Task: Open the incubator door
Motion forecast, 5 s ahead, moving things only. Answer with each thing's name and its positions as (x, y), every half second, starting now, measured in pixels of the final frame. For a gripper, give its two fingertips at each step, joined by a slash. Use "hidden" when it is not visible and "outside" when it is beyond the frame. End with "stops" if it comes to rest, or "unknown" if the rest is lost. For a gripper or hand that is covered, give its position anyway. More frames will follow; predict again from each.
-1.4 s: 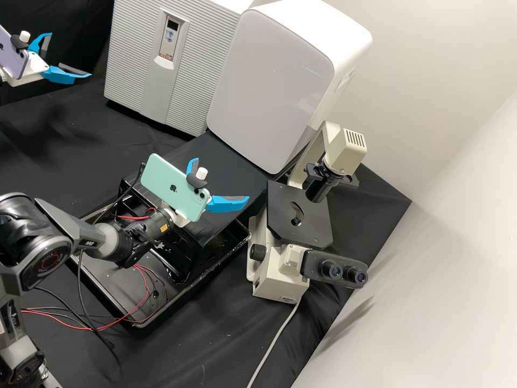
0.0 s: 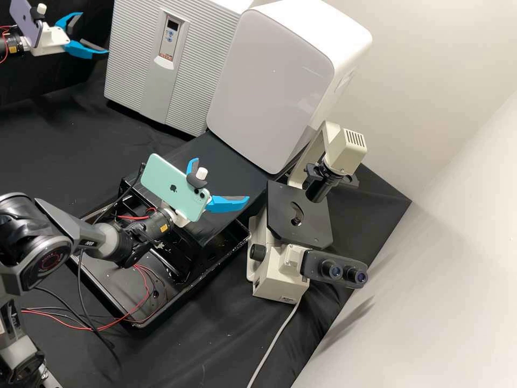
left gripper: (82, 13)/(109, 53) (107, 2)/(123, 40) (112, 25)/(132, 58) (113, 25)/(133, 57) (112, 27)/(132, 57) (112, 27)/(132, 57) (112, 27)/(132, 54) (113, 27)/(132, 49) (114, 27)/(130, 44) (114, 28)/(126, 40) (112, 32)/(121, 42)

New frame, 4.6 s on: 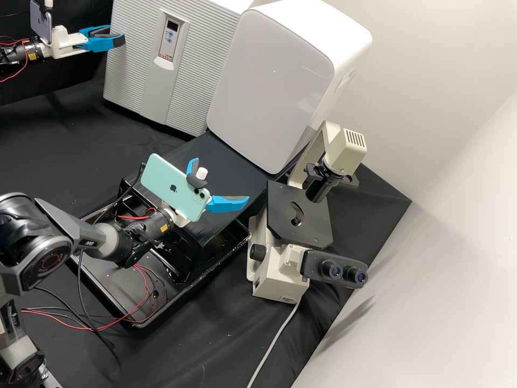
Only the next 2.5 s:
ribbed gray incubator door: (166, 60) (164, 62) (160, 72) (167, 77) (174, 83) (180, 87)
left gripper: (114, 28)/(125, 40) (111, 32)/(120, 42) (103, 53)/(105, 64) (86, 44)/(93, 56) (70, 35)/(81, 49) (57, 28)/(71, 43)

